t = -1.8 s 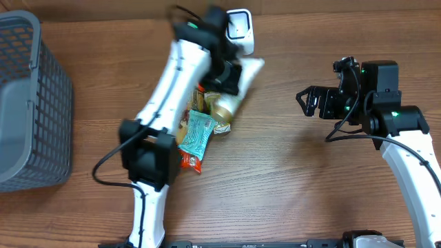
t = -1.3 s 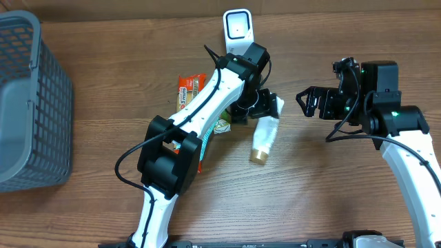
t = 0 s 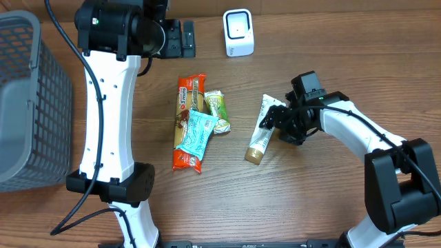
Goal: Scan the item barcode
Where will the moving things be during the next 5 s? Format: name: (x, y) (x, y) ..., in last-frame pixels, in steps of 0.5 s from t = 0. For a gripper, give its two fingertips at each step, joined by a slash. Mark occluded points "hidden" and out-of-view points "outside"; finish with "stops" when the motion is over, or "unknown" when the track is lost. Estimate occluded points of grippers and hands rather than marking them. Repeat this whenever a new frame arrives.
white tube with gold cap: (264, 129) (262, 128) (260, 128) (260, 128) (274, 132) (287, 150) (286, 161) (281, 163) (277, 155) (273, 147) (271, 144)
left gripper: (194, 47)/(193, 28) (194, 45)/(192, 25) (194, 45)/(192, 25) (178, 53)/(180, 31) (165, 59)/(171, 35) stops
right gripper: (260, 125)/(278, 135) (265, 118)/(275, 126) (265, 110)/(271, 121) (255, 110)/(270, 124) (261, 115)/(281, 126) (279, 133)/(300, 138) (277, 145)/(296, 145) (263, 146)/(277, 143) (261, 135)/(275, 136) (259, 125)/(272, 128) (263, 133)/(276, 134)

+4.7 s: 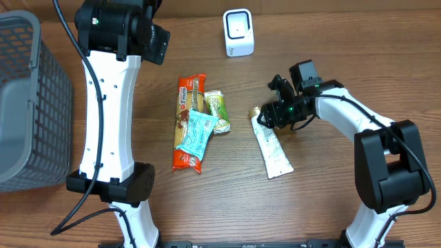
white tube with gold cap: (271, 144) (271, 144) (268, 145) (263, 142) (272, 97) (274, 82) (273, 84) (271, 83) (248, 83) (239, 59) (251, 3)
left gripper: (164, 59)/(170, 36) (164, 59)/(170, 36) (164, 59)/(170, 36) (164, 59)/(170, 36) (164, 59)/(170, 36) (164, 59)/(170, 36) (168, 58)/(173, 34) (143, 50)/(141, 43) (129, 50)/(128, 46) stops
right gripper: (258, 121)/(271, 125) (265, 141)/(279, 140) (262, 146)/(276, 147) (263, 146)/(274, 143) (271, 105)/(276, 107) (272, 90)/(275, 94) (270, 92)/(274, 96) (269, 92)/(273, 95) (247, 92)/(252, 95) (238, 71)/(243, 76) (243, 15)/(249, 12)

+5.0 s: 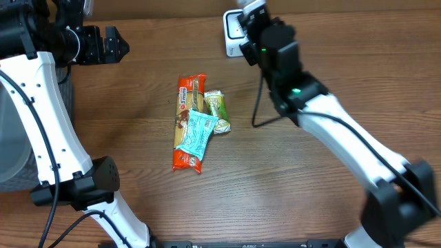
white tube with gold cap: (251, 3) (248, 14) (262, 20) (264, 24) (303, 56) (343, 87) (363, 119) (371, 122) stops
right gripper: (243, 15)/(249, 12) (241, 22)/(255, 19) (252, 28)/(268, 26) (256, 31)/(270, 30) (297, 57)/(309, 60) (338, 83)/(348, 91) (358, 114)/(368, 123) (346, 111)/(358, 123) (251, 101)/(263, 107) (212, 120)/(223, 129) (199, 129)/(207, 137)

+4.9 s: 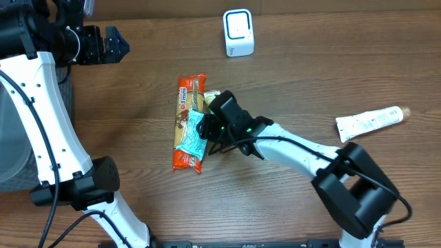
teal packet: (196, 134) (198, 135) (256, 131) (281, 131) (282, 132) (281, 131) (281, 130) (279, 130) (272, 127) (263, 113) (266, 96)
right gripper: (198, 128)/(206, 137) (202, 130)/(209, 137) (259, 123)/(263, 133) (277, 116)/(284, 126) (277, 112)/(286, 121) (283, 111)/(290, 120) (288, 110)/(293, 118) (288, 118)/(296, 122) (279, 123)/(286, 125) (272, 109)/(278, 112) (276, 92)/(280, 95)

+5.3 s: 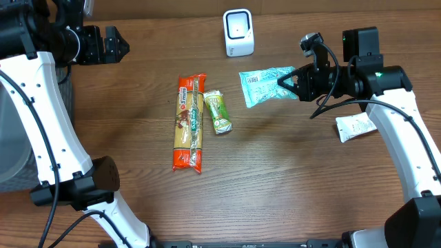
teal packet: (268, 85) (265, 87) (263, 82) hidden hidden hidden (248, 15) (248, 16) (245, 36) (271, 72) (330, 90)
right gripper: (278, 81)/(282, 85) (275, 82)/(279, 86) (271, 78)/(275, 82) outside outside outside (246, 14)/(251, 15) (245, 15)/(250, 16) (245, 32)/(250, 35) (277, 66)/(283, 72) (336, 87)/(343, 94)

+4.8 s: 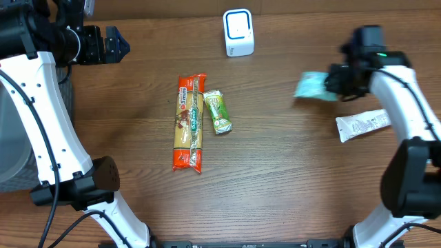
teal packet: (316, 86) (349, 96) stops
green snack pouch: (218, 112) (218, 112) (218, 112) (218, 112) (218, 112) (218, 112) (223, 113) (229, 114) (230, 114) (230, 103) (245, 62)
right gripper: (325, 83)/(329, 88) (352, 94)/(362, 103) (320, 60)/(329, 65) (220, 103)/(231, 116) (215, 106)/(228, 114) (209, 109)/(225, 113) (215, 108)/(230, 113) (220, 107)/(234, 114) (223, 107)/(234, 114) (227, 94)/(235, 100) (246, 52)/(251, 56)

